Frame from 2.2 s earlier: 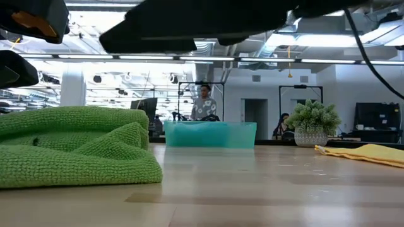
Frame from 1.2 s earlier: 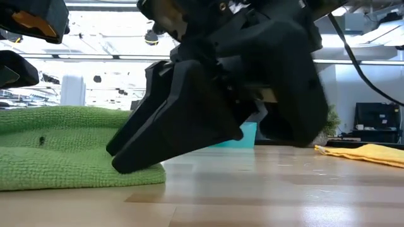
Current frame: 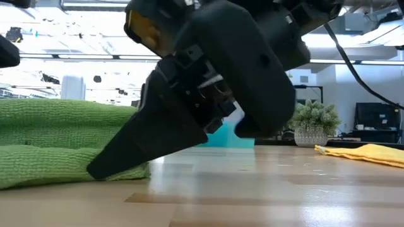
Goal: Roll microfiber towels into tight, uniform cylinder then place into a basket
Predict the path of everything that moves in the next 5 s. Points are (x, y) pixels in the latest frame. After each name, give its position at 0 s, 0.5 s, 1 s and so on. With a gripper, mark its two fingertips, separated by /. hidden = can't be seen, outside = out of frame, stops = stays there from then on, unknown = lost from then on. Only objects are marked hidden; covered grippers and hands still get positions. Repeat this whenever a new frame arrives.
green microfiber towel: (52, 144) (49, 144) (49, 145) (50, 142) (50, 132) (50, 136) (53, 135) (53, 136) (51, 145) (51, 152) (56, 150)
robot's left gripper: outside outside (37, 96)/(13, 92) (42, 137)/(23, 137) (42, 141)/(22, 142) (50, 147)/(29, 150) (59, 138)/(43, 142) (60, 31)/(40, 22) (73, 127)/(58, 136) (40, 156)/(25, 167) (22, 164)/outside
robot's right gripper: (100, 188)/(101, 187) (85, 168)/(86, 168) (82, 164)/(84, 164) (81, 159)/(83, 160) (92, 106)/(93, 107) (118, 133)/(119, 134) (121, 155)/(122, 156) (124, 159)/(125, 160) (120, 157)/(121, 158) (118, 156)/(122, 157) (125, 124)/(128, 127)

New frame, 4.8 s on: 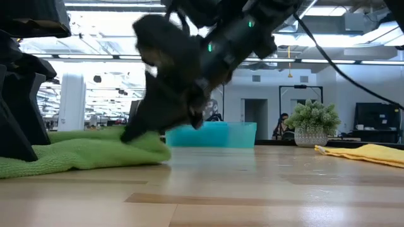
green microfiber towel: (53, 153) (62, 145) (56, 148) (51, 150) (49, 151) (52, 154) (50, 160) (52, 160) (56, 155) (59, 154) (61, 153)
robot's left gripper: (30, 162)/(10, 174) outside outside outside outside outside outside outside (7, 126)/outside outside outside
robot's right gripper: (122, 139)/(126, 141) (131, 91)/(132, 94) (172, 134)/(173, 135) (155, 3)/(152, 11) (142, 57)/(133, 62) (109, 122)/(91, 102) (113, 178)/(110, 157) (122, 188)/(121, 175) (118, 183)/(119, 182) (103, 165)/(105, 169) (98, 158)/(101, 163)

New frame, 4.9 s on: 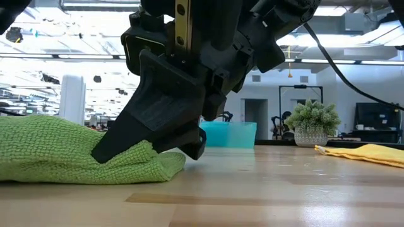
green microfiber towel: (61, 153) (63, 154) (66, 154) (67, 154) (70, 156) (74, 155) (78, 153) (83, 150) (86, 151) (88, 154) (87, 154)
robot's left gripper: outside outside outside outside outside outside outside outside (32, 154)/(31, 155) (29, 156)/(28, 156) (28, 156)/(26, 157)
robot's right gripper: (98, 159)/(101, 163) (98, 156)/(101, 161) (99, 154)/(102, 159) (99, 152)/(101, 157) (104, 156)/(105, 160) (111, 162)/(108, 172) (154, 115)/(127, 162) (259, 49)/(214, 91) (190, 114)/(171, 103) (169, 164)/(159, 143) (167, 193)/(165, 180)

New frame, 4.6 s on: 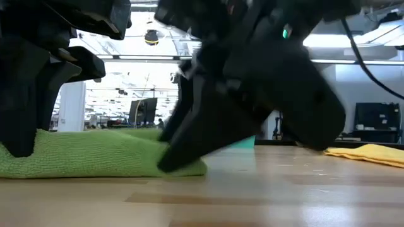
green microfiber towel: (88, 154) (87, 154) (85, 153) (92, 149) (97, 148) (105, 152) (109, 154) (113, 149) stops
robot's left gripper: (28, 156)/(26, 157) (30, 156)/(25, 157) (42, 152)/(11, 159) (49, 79)/(10, 85) (37, 104)/outside (67, 151)/(31, 172) (63, 174)/(23, 194) (59, 177)/(19, 197) (67, 178)/(31, 196) stops
robot's right gripper: (162, 169)/(157, 150) (167, 191)/(166, 182) (163, 186)/(163, 184) (150, 164)/(151, 166) (136, 134)/(137, 139) (136, 132)/(138, 137) (144, 130)/(150, 151) (197, 77)/(191, 112) (219, 1)/(191, 28) (151, 99)/(145, 94) (181, 172)/(166, 151)

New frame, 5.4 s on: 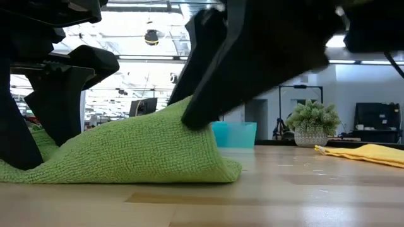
green microfiber towel: (114, 149) (112, 152) (115, 155) (119, 157) (125, 158) (130, 159) (138, 160) (158, 163) (177, 166) (196, 150) (221, 169)
robot's left gripper: (66, 180)/(29, 198) (66, 180)/(29, 198) (71, 177)/(37, 195) (81, 169)/(56, 182) (79, 151)/(50, 162) (52, 98)/(4, 111) (47, 133)/outside (82, 160)/(49, 180) (83, 172)/(81, 173) outside (102, 140)/(101, 140)
robot's right gripper: (187, 124)/(171, 109) (170, 123)/(157, 114) (188, 166)/(174, 150) (191, 193)/(185, 182) (188, 190)/(187, 190) (179, 178)/(178, 180) (174, 174)/(174, 175) (183, 173)/(182, 175) (203, 180)/(202, 181) (298, 160)/(288, 167) (322, 193)/(311, 198)

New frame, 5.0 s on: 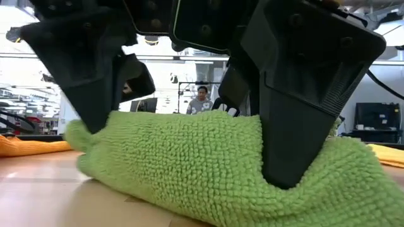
green microfiber towel: (221, 169) (246, 172) (251, 156) (256, 149) (260, 163) (259, 156) (256, 150) (256, 148) (252, 156) (246, 166) (243, 162)
robot's left gripper: (102, 140)/(101, 140) (124, 162)/(123, 162) (118, 163)/(117, 163) (142, 152)/(141, 152) (137, 154)/(136, 154) (131, 155)/(130, 154) (127, 155)/(126, 155) (129, 156)/(127, 156) (130, 155)/(128, 155) (132, 154)/(130, 154) (143, 130)/(141, 129)
robot's right gripper: (322, 193)/(311, 198) outside/(300, 213) outside/(352, 166) (373, 151)/(337, 158) outside/(341, 192) (392, 168)/(331, 182) (337, 89)/(302, 116) outside/(277, 8) (321, 129)/(269, 120) (325, 218)/(284, 185) (314, 224)/(291, 201)

